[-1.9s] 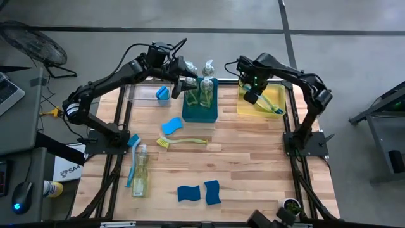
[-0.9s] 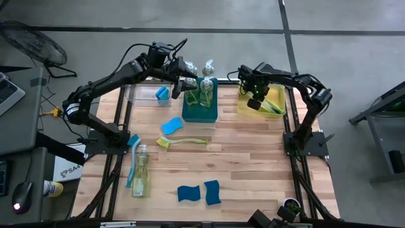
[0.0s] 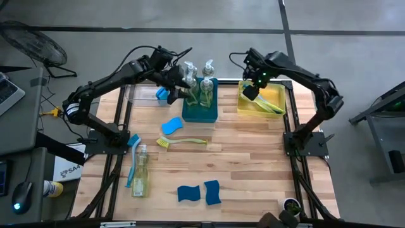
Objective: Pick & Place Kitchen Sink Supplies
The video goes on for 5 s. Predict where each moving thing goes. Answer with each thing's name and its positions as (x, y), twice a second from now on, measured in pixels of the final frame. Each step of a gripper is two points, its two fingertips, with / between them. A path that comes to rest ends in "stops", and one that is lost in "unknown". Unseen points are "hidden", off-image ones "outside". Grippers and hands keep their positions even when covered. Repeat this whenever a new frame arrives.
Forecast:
yellow-green dish brush: (180, 142) (180, 142) (180, 142) (180, 142) (180, 142) (180, 142) (182, 142) (190, 140) (199, 139) (207, 137) (216, 133)
robot's left gripper: (190, 88)/(190, 97) (185, 105)/(184, 114) (177, 126)/(177, 136) (173, 135)/(174, 145) (172, 136)/(173, 146) (172, 137)/(172, 147) (173, 141)/(173, 147) (174, 144)/(175, 146) (183, 144)/(183, 146) (200, 136)/(200, 139) (201, 129)/(201, 131)
robot's right gripper: (251, 94)/(256, 88) (248, 94)/(253, 87) (243, 108)/(247, 101) (240, 122)/(244, 114) (238, 127)/(242, 118) (232, 130)/(237, 121) (231, 131)/(235, 122) (231, 134)/(235, 125) (233, 140)/(237, 131) (235, 141)/(239, 132) (247, 133)/(253, 125)

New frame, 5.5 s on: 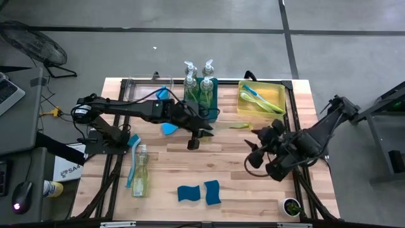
yellow-green dish brush: (225, 130) (227, 129) (229, 129) (229, 129) (232, 127) (235, 123) (245, 109) (255, 100) (259, 96) stops
robot's left gripper: (214, 131)/(214, 134) (221, 133)/(221, 136) (221, 133)/(221, 136) (221, 133)/(221, 136) (222, 127)/(221, 138) (215, 117)/(215, 130) (202, 106)/(203, 119) (201, 92)/(201, 104) (199, 82)/(198, 92) (197, 77)/(197, 87) (197, 77)/(197, 87)
robot's right gripper: (245, 139)/(251, 130) (234, 133)/(241, 124) (236, 125)/(242, 114) (237, 123)/(239, 120) (238, 122)/(240, 119) (241, 116)/(243, 114) (260, 94)/(263, 92) (272, 84)/(275, 84) (269, 77)/(271, 78) (268, 81)/(270, 82) (272, 87)/(274, 89)

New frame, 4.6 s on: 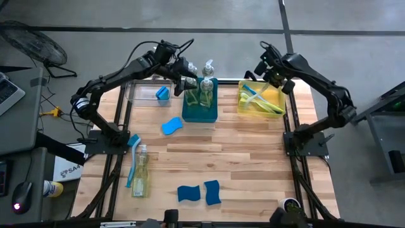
robot's left gripper: (197, 77)/(197, 87) (197, 77)/(197, 87) (197, 77)/(197, 87) (196, 78)/(196, 87) (194, 77)/(195, 86) (182, 84)/(184, 93) (166, 109)/(168, 116) (157, 124)/(163, 126) (158, 123)/(165, 124) (160, 124)/(168, 125) (160, 126)/(168, 127)
robot's right gripper: (267, 82)/(269, 83) (272, 87)/(275, 88) (270, 85)/(277, 88) (265, 83)/(273, 84) (254, 77)/(262, 76) (250, 81)/(258, 79) (245, 90)/(252, 87) (242, 96)/(249, 92) (241, 98)/(248, 94) (241, 98)/(248, 94) (240, 101)/(247, 97)

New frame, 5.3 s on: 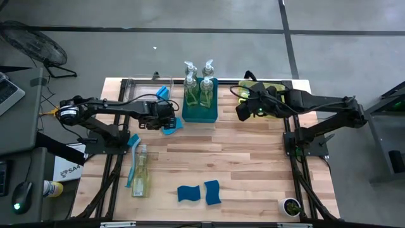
light blue sponge: (172, 125) (172, 125) (172, 125) (172, 125) (171, 126) (165, 115) (158, 100) (155, 92) stops
robot's left gripper: (159, 127)/(167, 127) (159, 131)/(166, 130) (160, 130)/(167, 129) (165, 128)/(165, 128) (164, 128)/(164, 128) (157, 121)/(157, 121) (143, 101)/(143, 101) (139, 86)/(139, 86) (139, 76)/(139, 76) (145, 76)/(145, 76) (148, 78)/(148, 78)

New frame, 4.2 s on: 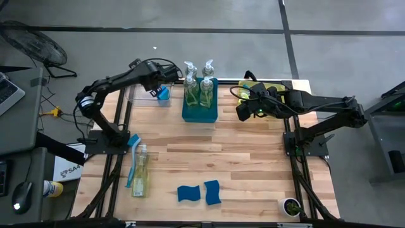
robot's left gripper: (141, 75)/(141, 75) (147, 78)/(147, 78) (148, 78)/(148, 78) (148, 79)/(148, 79) (150, 83)/(150, 84) (150, 84)/(152, 86) (147, 82)/(149, 85) (142, 82)/(145, 85) (144, 86)/(148, 90) (156, 97)/(158, 101) (158, 111)/(159, 116)
robot's right gripper: (240, 102)/(248, 98) (240, 102)/(248, 98) (240, 102)/(248, 98) (240, 102)/(248, 98) (240, 102)/(248, 98) (240, 102)/(248, 98) (240, 102)/(248, 98) (240, 103)/(247, 99) (239, 108)/(245, 102) (227, 128)/(231, 121) (210, 165)/(212, 156)

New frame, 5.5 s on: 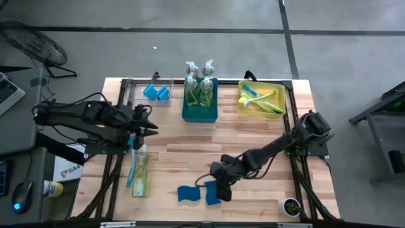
dark blue sponge: (213, 193) (213, 193) (213, 193) (213, 193) (209, 189) (197, 159) (183, 136) (181, 135) stops
robot's left gripper: (158, 128)/(158, 132) (158, 129)/(158, 134) (158, 129)/(158, 133) (158, 129)/(158, 133) (158, 129)/(158, 133) (158, 129)/(159, 133) (166, 128)/(166, 132) (172, 125)/(174, 135) (176, 125)/(178, 134) (178, 127)/(180, 134) (178, 129)/(178, 130)
robot's right gripper: (214, 187)/(215, 179) (215, 188)/(216, 180) (214, 187)/(216, 179) (215, 183)/(215, 183) (212, 180)/(212, 180) (202, 152)/(202, 152) (189, 132)/(189, 132) (184, 128)/(184, 127) stops

